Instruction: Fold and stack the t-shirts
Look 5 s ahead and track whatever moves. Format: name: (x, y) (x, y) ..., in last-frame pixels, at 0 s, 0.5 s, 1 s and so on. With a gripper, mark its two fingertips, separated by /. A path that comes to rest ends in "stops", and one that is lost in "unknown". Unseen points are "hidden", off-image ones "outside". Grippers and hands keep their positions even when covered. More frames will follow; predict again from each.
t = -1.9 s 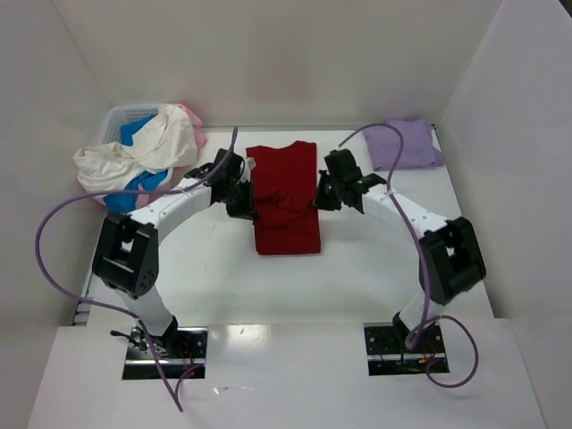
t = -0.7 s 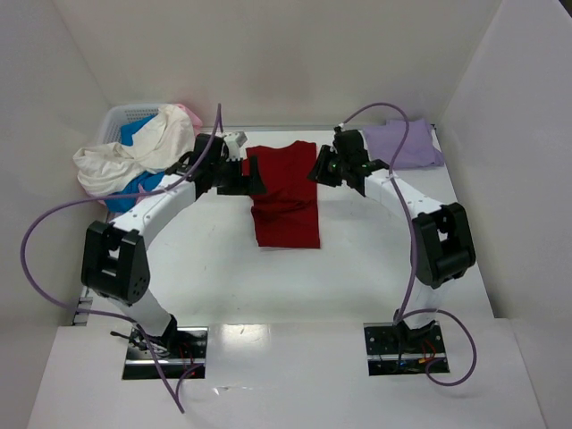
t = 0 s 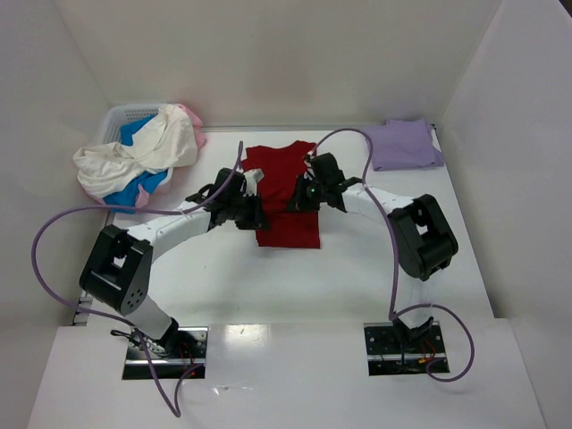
robot's left gripper: (270, 228)/(270, 228) (269, 238)/(269, 238) (268, 242)/(268, 242) (261, 217)/(272, 216) (248, 197)/(259, 196) (252, 196)/(259, 195) (252, 193)/(257, 192) (254, 190)/(255, 190) (257, 187)/(259, 187) (246, 190)/(264, 188) (245, 216)/(266, 216)
robot's right gripper: (286, 210)/(287, 210) (281, 212)/(283, 212) (283, 196)/(285, 196) (308, 174)/(311, 174) (310, 189)/(320, 191) (307, 195)/(316, 198) (305, 193)/(310, 194) (308, 192)/(309, 192) (315, 193)/(316, 193) (312, 192)/(329, 197) (322, 218)/(341, 225)

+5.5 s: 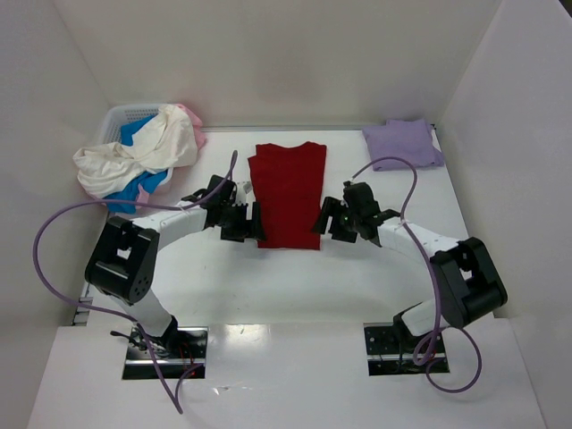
red t-shirt: (289, 195) (289, 195) (289, 195) (288, 197) (284, 199) (278, 200) (276, 199) (278, 201) stops
robot's left gripper: (245, 240)/(266, 239) (247, 241)/(265, 239) (255, 242)/(265, 242) (263, 244)/(263, 244) (264, 244)/(264, 244) (253, 197)/(253, 197) (249, 180)/(249, 180) (253, 196)/(253, 196) (261, 220)/(261, 220) (264, 220)/(264, 220) (248, 199)/(248, 199)
robot's right gripper: (312, 230)/(332, 236) (310, 240)/(325, 245) (308, 244)/(315, 246) (312, 246)/(312, 246) (317, 237)/(317, 237) (310, 191)/(310, 191) (300, 172)/(300, 172) (307, 185)/(307, 185) (319, 195)/(319, 195) (312, 188)/(312, 188) (296, 171)/(296, 171)

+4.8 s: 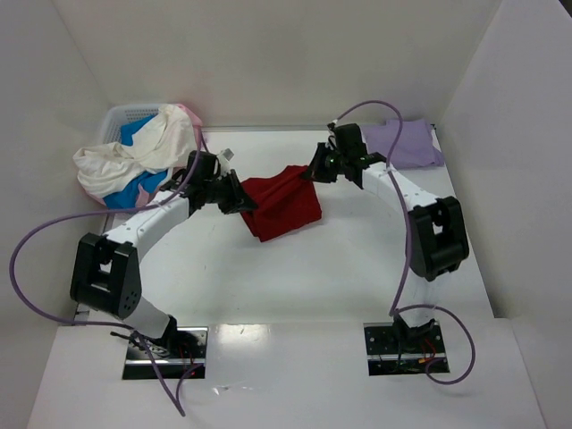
red t-shirt: (282, 203) (281, 198) (281, 194) stops
robot's left gripper: (257, 208)/(257, 208) (246, 205)/(251, 199) (234, 199)/(249, 187) (250, 202)/(254, 200) (265, 203)/(265, 203) (267, 211)/(267, 211) (257, 215)/(268, 211) (240, 192)/(255, 185) (251, 195)/(257, 192) (251, 195)/(259, 192) (258, 183)/(268, 182)
robot's right gripper: (304, 177)/(304, 177) (294, 171)/(294, 171) (287, 155)/(302, 160) (295, 143)/(301, 145) (293, 159)/(295, 159) (293, 158)/(295, 159) (305, 156)/(312, 158) (313, 182)/(318, 184) (313, 197)/(314, 198) (308, 214)/(309, 214) (317, 201)/(318, 201)

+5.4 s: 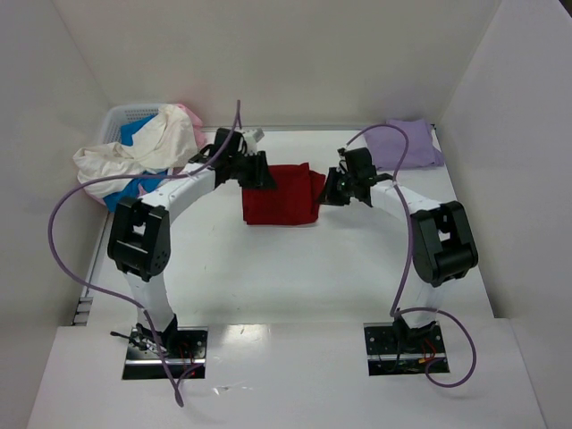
robot's left gripper: (269, 188)/(277, 187) (294, 209)/(296, 208) (303, 209)/(306, 209) (310, 218)/(314, 217) (295, 215)/(307, 214) (250, 175)/(256, 174) (257, 190)/(259, 189) (253, 195)/(256, 195) (248, 179)/(258, 178) (254, 219)/(271, 219) (255, 222)/(269, 221)
robot's right gripper: (317, 201)/(318, 202) (318, 222)/(319, 223) (316, 224)/(316, 224) (318, 222)/(319, 222) (327, 196)/(327, 197) (308, 181)/(308, 181) (300, 197)/(300, 197) (310, 206)/(310, 206) (318, 184)/(319, 184) (318, 213)/(329, 217) (308, 217)/(320, 220)

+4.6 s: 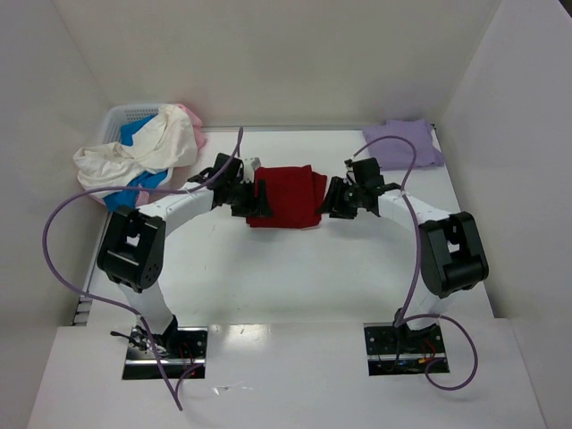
robot's left gripper: (255, 215)/(272, 215) (255, 221)/(269, 220) (258, 223)/(264, 222) (260, 223)/(260, 223) (254, 224)/(262, 223) (234, 183)/(254, 180) (241, 194)/(257, 192) (255, 215)/(261, 214) (267, 214)/(267, 214) (262, 224)/(262, 224) (261, 226)/(261, 226)
robot's right gripper: (318, 211)/(329, 214) (312, 215)/(323, 217) (307, 220)/(315, 222) (314, 219)/(314, 219) (312, 216)/(325, 219) (317, 175)/(340, 182) (311, 190)/(333, 196) (316, 151)/(321, 152) (286, 170)/(287, 170) (264, 175)/(265, 176) (271, 179)/(271, 179)

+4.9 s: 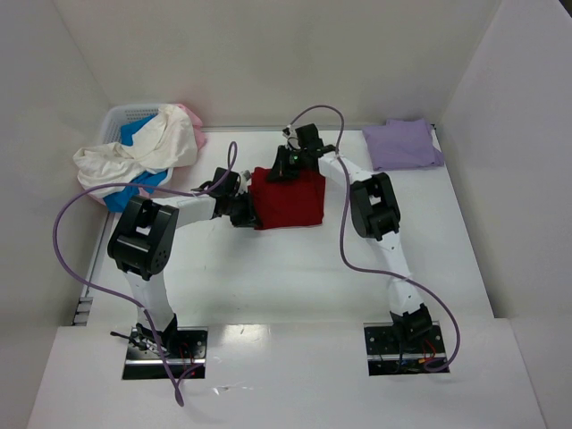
robot's left gripper: (261, 225)/(261, 225) (261, 226)/(261, 226) (256, 227)/(262, 225) (224, 181)/(251, 179) (205, 194)/(234, 191) (206, 195)/(233, 192) (215, 200)/(241, 197) (218, 207)/(243, 203) (217, 207)/(242, 203) (214, 206)/(240, 202) (210, 205)/(236, 201)
robot's right gripper: (266, 180)/(267, 180) (276, 173)/(277, 173) (295, 160)/(299, 161) (320, 139)/(345, 143) (343, 172)/(367, 180) (334, 177)/(356, 187) (326, 190)/(345, 201) (313, 185)/(330, 196) (301, 185)/(318, 194) (299, 187)/(308, 192) (302, 190)/(302, 190)

